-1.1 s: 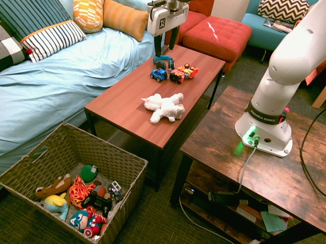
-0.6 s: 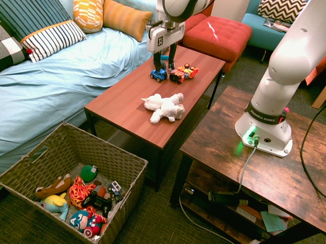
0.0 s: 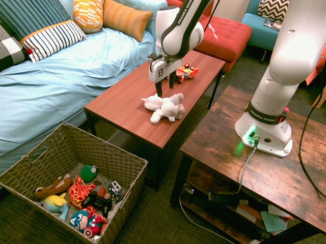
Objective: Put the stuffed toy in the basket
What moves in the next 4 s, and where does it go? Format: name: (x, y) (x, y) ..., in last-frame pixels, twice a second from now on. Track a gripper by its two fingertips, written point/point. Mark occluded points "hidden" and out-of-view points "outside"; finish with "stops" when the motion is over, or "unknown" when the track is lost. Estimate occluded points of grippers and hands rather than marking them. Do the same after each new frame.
white stuffed animal: (164, 108) (164, 108) (164, 108) (161, 106) (143, 101) (115, 113) (95, 140) (93, 161) (92, 176)
gripper: (170, 89)/(160, 97) (167, 100)/(158, 107) (166, 104)/(157, 111) (162, 104)/(158, 107) (142, 91)/(141, 93) (111, 110)/(109, 112) (88, 140)/(86, 142) (88, 150)/(87, 152) (88, 144)/(82, 153)

